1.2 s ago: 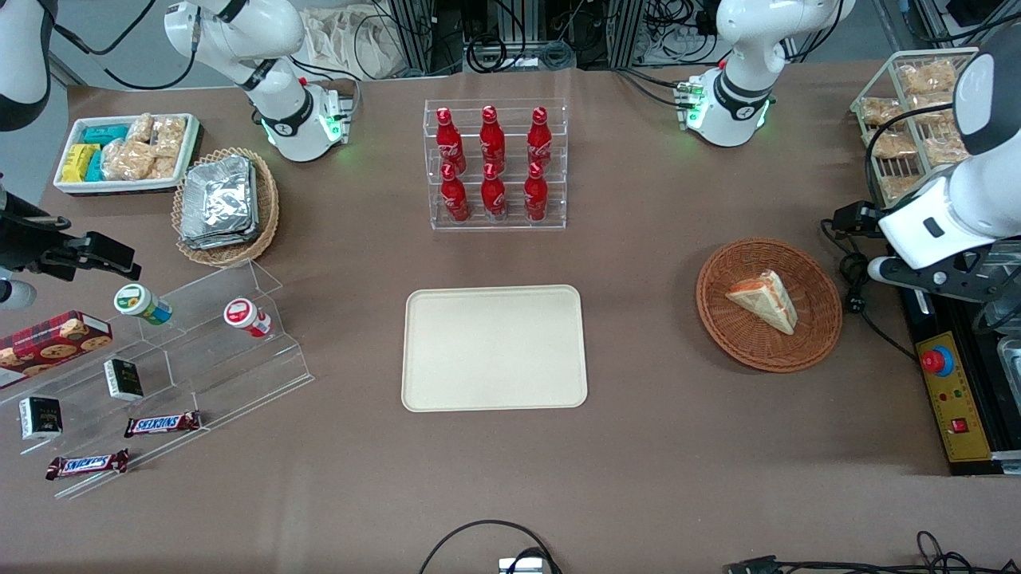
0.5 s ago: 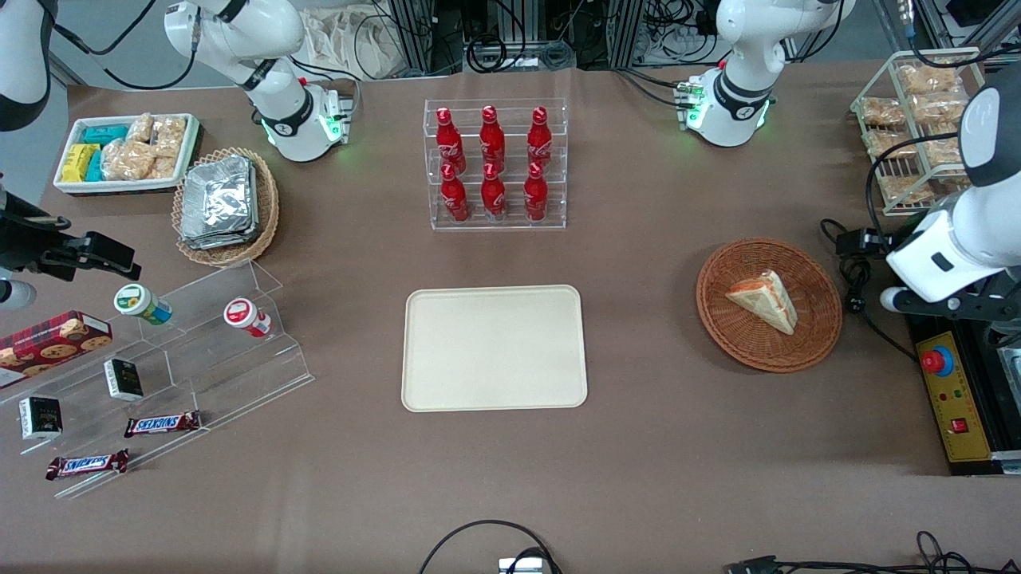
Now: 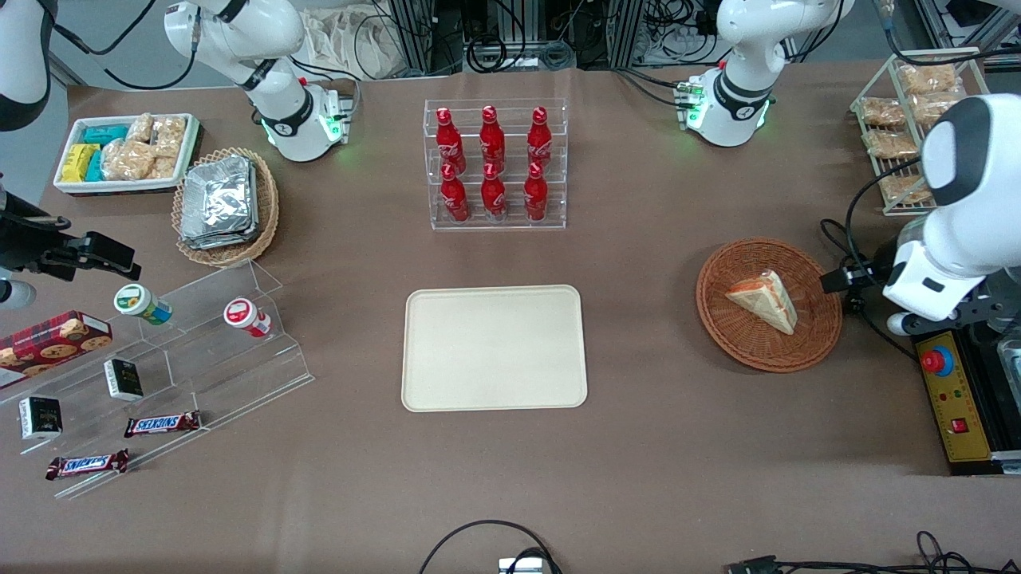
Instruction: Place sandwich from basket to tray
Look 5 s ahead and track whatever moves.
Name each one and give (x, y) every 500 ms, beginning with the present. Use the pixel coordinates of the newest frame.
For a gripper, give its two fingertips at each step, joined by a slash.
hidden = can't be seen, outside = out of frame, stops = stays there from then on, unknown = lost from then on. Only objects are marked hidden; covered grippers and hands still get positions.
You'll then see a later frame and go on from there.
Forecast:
gripper: (827, 288)/(881, 275) (790, 299)/(823, 269) (772, 301)/(800, 268) (758, 297)/(783, 266) (762, 294)/(772, 281) (771, 298)/(778, 289) (689, 301)/(698, 296) (565, 323)/(573, 322) (550, 329)/(560, 329) (540, 330)/(578, 329) (576, 328)/(623, 322)

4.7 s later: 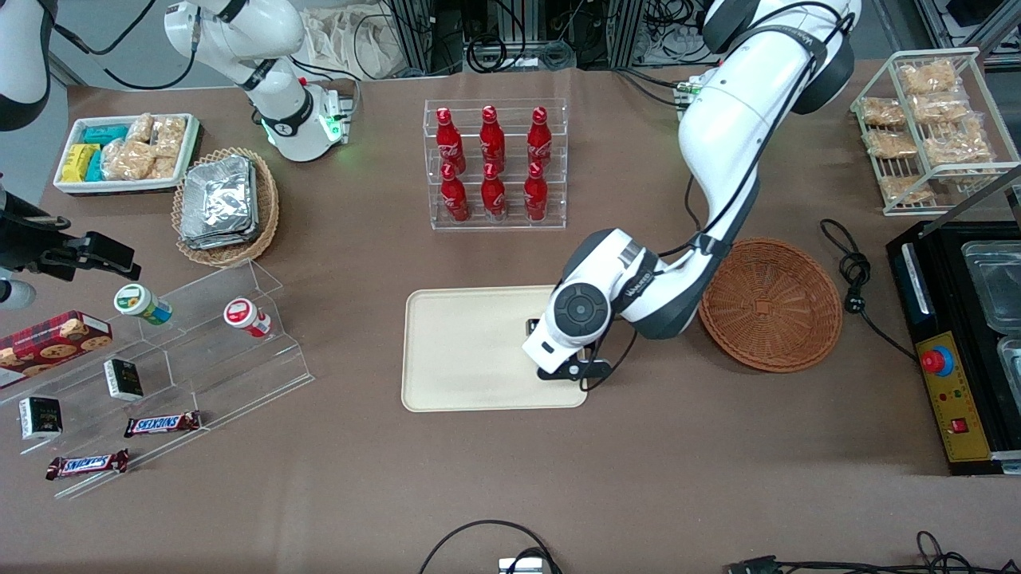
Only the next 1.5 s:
gripper: (545, 331)/(589, 328) (590, 319)/(636, 313) (649, 289)/(699, 281) (691, 268)/(745, 264)

